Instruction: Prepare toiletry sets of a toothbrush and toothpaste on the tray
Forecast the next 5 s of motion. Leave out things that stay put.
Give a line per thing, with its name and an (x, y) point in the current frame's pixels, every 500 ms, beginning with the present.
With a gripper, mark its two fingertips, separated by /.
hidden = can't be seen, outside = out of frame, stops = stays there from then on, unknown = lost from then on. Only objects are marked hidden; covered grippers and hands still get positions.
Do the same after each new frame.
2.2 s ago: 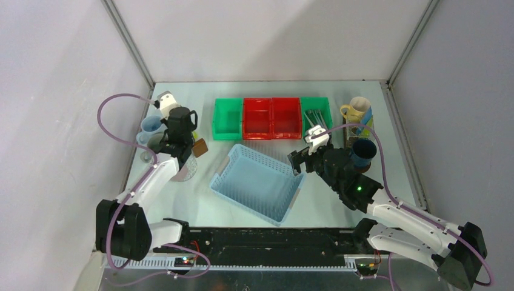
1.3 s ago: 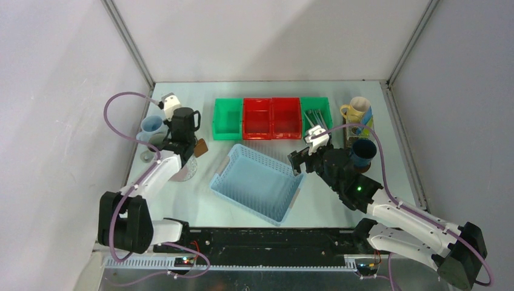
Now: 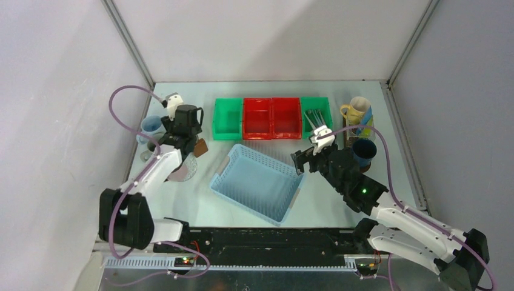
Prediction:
white toothbrush: (312, 124) (312, 124) (312, 124) (312, 124) (312, 124) (312, 121) (311, 111) (302, 106) (280, 104) (260, 111) (240, 114)
robot's left gripper: (176, 131)/(190, 125) (156, 130)/(180, 119) (161, 142)/(186, 135) (160, 145)/(186, 138) (160, 145)/(185, 138) (160, 145)/(186, 138) (161, 144)/(187, 138) (172, 133)/(197, 129) (210, 115)/(227, 115) (243, 108)/(252, 109) (254, 107)/(255, 107)
robot's right gripper: (292, 154)/(315, 141) (303, 130)/(328, 123) (310, 121)/(327, 117) (313, 126)/(319, 124) (314, 129)/(317, 128) (314, 129)/(316, 129) (318, 117)/(320, 116) (306, 120)/(309, 119) (285, 125)/(287, 124) (270, 132)/(272, 130) (263, 137)/(265, 135)

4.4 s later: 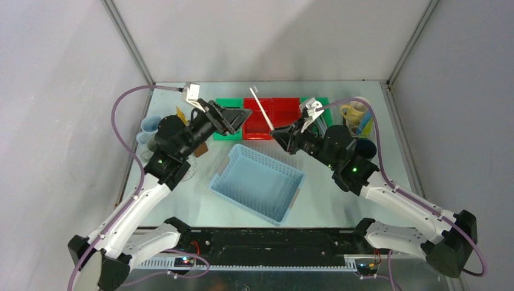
white toothbrush: (263, 110) (242, 113) (222, 117) (177, 121) hidden hidden hidden hidden hidden hidden (145, 119)
robot's left gripper: (241, 108)/(251, 110) (253, 107)/(256, 107) (240, 106)/(240, 106) (163, 110)/(163, 110) (147, 121)/(147, 121) (131, 109)/(131, 109) (134, 94)/(134, 94) (140, 107)/(147, 104) (130, 110)/(152, 101) (157, 116)/(181, 107) (163, 153)/(185, 143)
robot's right gripper: (271, 131)/(273, 130) (263, 137)/(265, 135) (259, 145)/(269, 135) (287, 143)/(308, 130) (306, 147)/(329, 135) (306, 147)/(329, 135) (307, 144)/(330, 134) (308, 143)/(331, 133) (313, 141)/(336, 132) (320, 132)/(341, 127) (315, 128)/(327, 125)

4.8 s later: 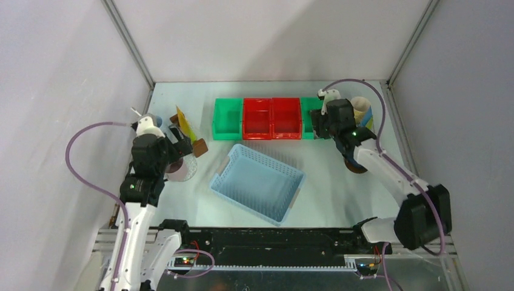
grey toothbrush: (317, 122) (317, 122) (317, 122) hidden hidden (305, 107) (278, 110) (251, 114) (238, 120) (232, 124) (209, 127)
robot's left gripper: (166, 148)/(188, 138) (161, 158)/(184, 149) (164, 156)/(187, 147) (164, 156)/(187, 147) (167, 155)/(189, 147) (180, 145)/(200, 136) (201, 132)/(218, 125) (225, 127)/(238, 122) (225, 119)/(234, 115) (225, 116)/(228, 115) (221, 115)/(221, 115)
robot's right gripper: (316, 128)/(330, 125) (315, 127)/(322, 126) (315, 130)/(321, 129) (315, 134)/(318, 133) (315, 130)/(316, 129) (317, 123)/(318, 123) (288, 127)/(289, 127) (261, 136)/(262, 135) (250, 143)/(251, 142) (246, 147)/(247, 146) (242, 151)/(250, 142)

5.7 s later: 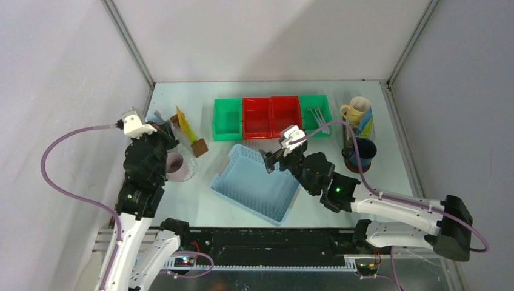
grey toothbrush: (169, 131) hidden hidden hidden hidden hidden (145, 139) stops
robot's left gripper: (168, 121)/(168, 121) (143, 122)/(143, 122) (135, 121)/(135, 121) (140, 131)/(146, 126) (132, 136)/(150, 120) (166, 135)/(189, 127) (176, 150)/(199, 147) stops
robot's right gripper: (260, 149)/(282, 134) (286, 141)/(309, 131) (297, 140)/(320, 132) (299, 141)/(323, 133) (307, 138)/(330, 131) (309, 129)/(331, 124) (310, 128)/(328, 124) (312, 125)/(323, 123) (313, 128)/(322, 126) (313, 128)/(318, 127) (311, 127)/(317, 125)

